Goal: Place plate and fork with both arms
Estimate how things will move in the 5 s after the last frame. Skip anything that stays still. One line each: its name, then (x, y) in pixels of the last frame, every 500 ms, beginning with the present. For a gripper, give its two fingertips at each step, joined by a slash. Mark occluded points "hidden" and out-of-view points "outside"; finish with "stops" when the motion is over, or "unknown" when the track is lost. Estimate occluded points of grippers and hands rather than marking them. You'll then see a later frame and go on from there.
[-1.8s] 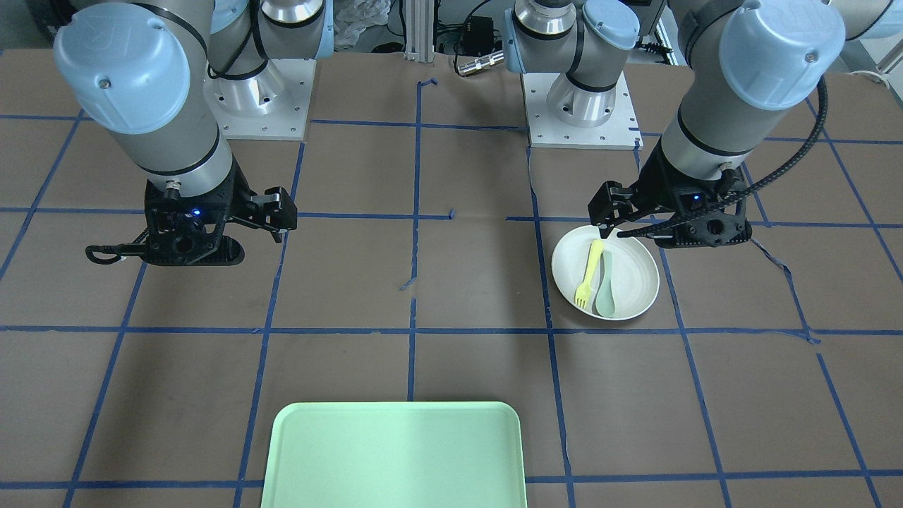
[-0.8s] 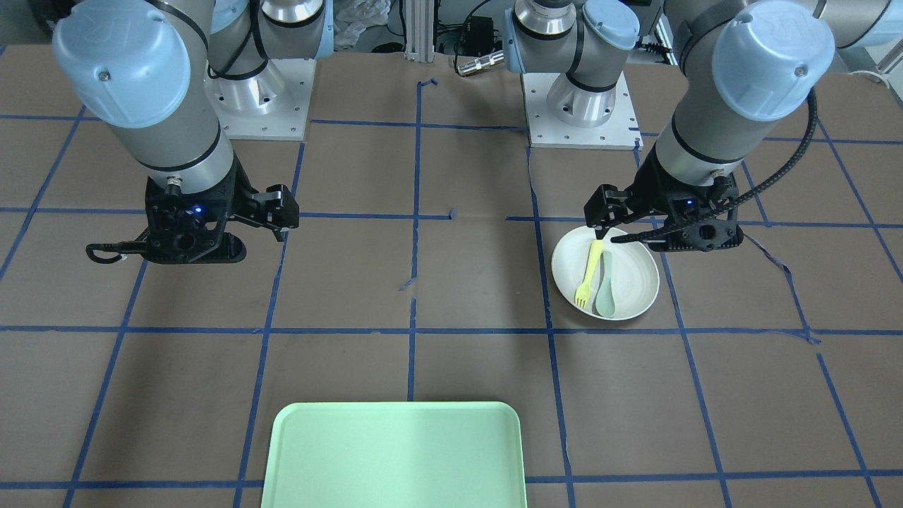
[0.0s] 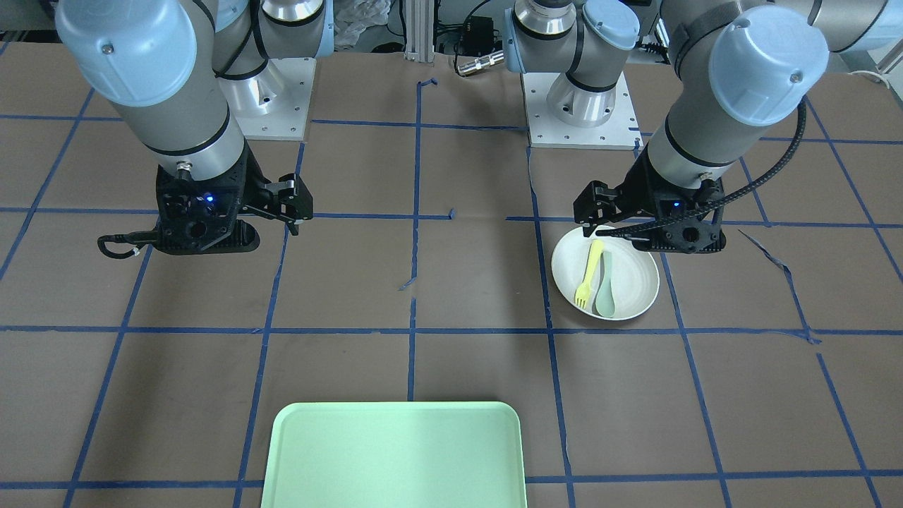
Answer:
robot's left gripper: (650, 234)/(587, 232) (646, 236)/(584, 235) (646, 237)/(584, 235) (646, 238)/(585, 237) (670, 242)/(607, 237) (718, 253)/(660, 251) (710, 269)/(659, 270) (696, 277)/(648, 272) (677, 277)/(635, 271) (668, 280)/(630, 273) (657, 284)/(639, 281)

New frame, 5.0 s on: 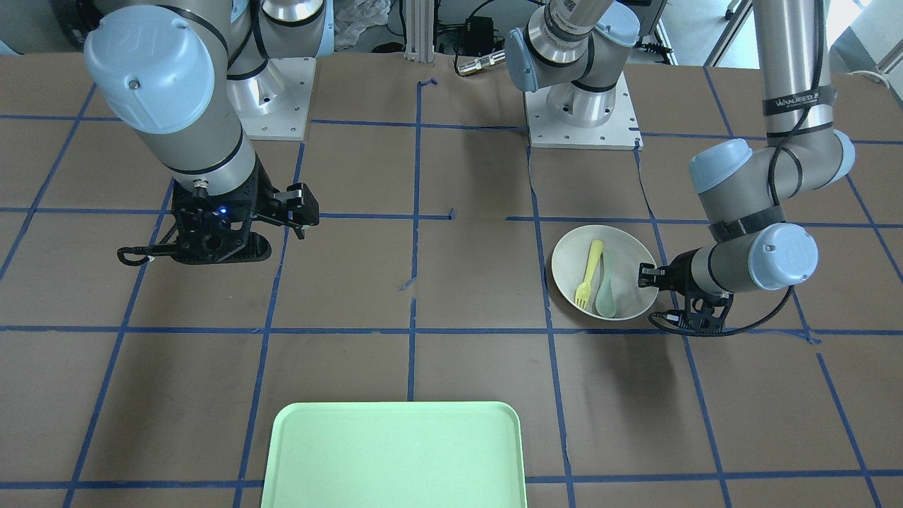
white round plate: (605, 272) (607, 284) (609, 296) (604, 307) (592, 325) (536, 385) (489, 440) (458, 469) (440, 467) (421, 464) (409, 463)
yellow plastic fork: (588, 274) (591, 287) (594, 300) (588, 312) (575, 332) (519, 395) (472, 453) (441, 483) (423, 479) (404, 476) (392, 474)
pale green spoon: (605, 285) (608, 297) (611, 309) (605, 321) (592, 341) (539, 403) (494, 459) (464, 487) (444, 485) (424, 483) (412, 481)
robot's left gripper: (658, 284)/(637, 280) (653, 287)/(650, 287) (668, 296)/(665, 296) (667, 300)/(665, 300) (643, 318)/(641, 318) (591, 360)/(589, 361) (555, 413)/(552, 414) (517, 449)/(515, 450) (500, 463)/(498, 464) (478, 448)/(476, 448) (470, 441)/(467, 442)

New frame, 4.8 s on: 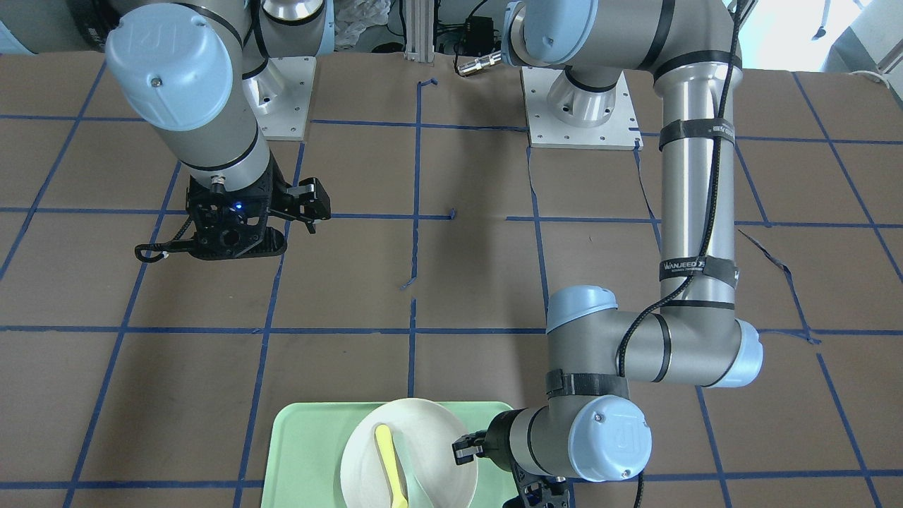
robot's left gripper: (470, 441)/(468, 442) (488, 433)/(459, 441) (549, 408)/(495, 417) (566, 400)/(511, 408) (562, 402)/(509, 409) (563, 405)/(510, 412) (598, 394)/(544, 402) (618, 384)/(563, 391) stops
robot's right gripper: (310, 229)/(243, 233) (310, 234)/(242, 240) (317, 269)/(248, 278) (324, 326)/(257, 342) (350, 384)/(287, 403) (375, 412)/(317, 433) (392, 432)/(339, 452) (400, 437)/(361, 454) (406, 444)/(372, 459) (404, 454)/(374, 468) (400, 460)/(374, 473)

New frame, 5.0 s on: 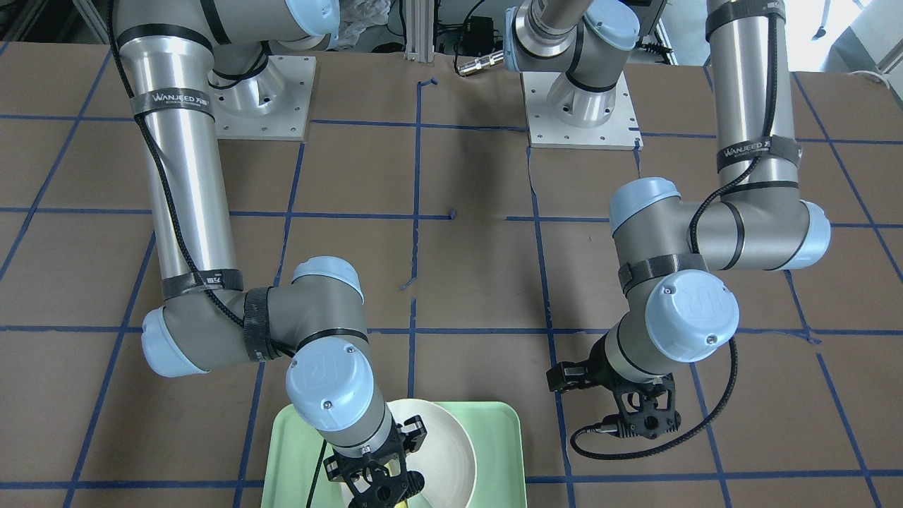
yellow plastic fork: (391, 474) (391, 474) (391, 474) (391, 474) (391, 474) (387, 477) (380, 481) (363, 484) (339, 485) (315, 487) (312, 489)
robot's right gripper: (400, 459)/(374, 472) (399, 469)/(372, 482) (391, 472)/(369, 482) (394, 470)/(370, 481) (394, 468)/(374, 478) (388, 462)/(378, 467) (388, 454)/(376, 458) (331, 471)/(319, 474) (312, 470)/(301, 472) (318, 484)/(307, 486) (317, 480)/(275, 488)

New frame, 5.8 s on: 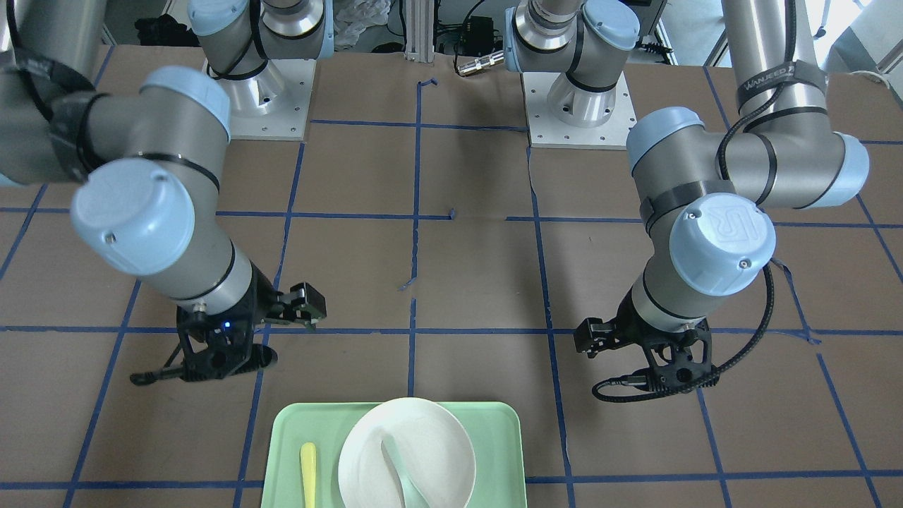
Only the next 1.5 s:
robot's left gripper: (652, 346)/(592, 352) (670, 284)/(606, 290) (658, 231)/(593, 233) (647, 203)/(583, 203)
robot's right gripper: (309, 327)/(244, 339) (279, 245)/(209, 255) (278, 228)/(207, 235) (287, 224)/(215, 230)

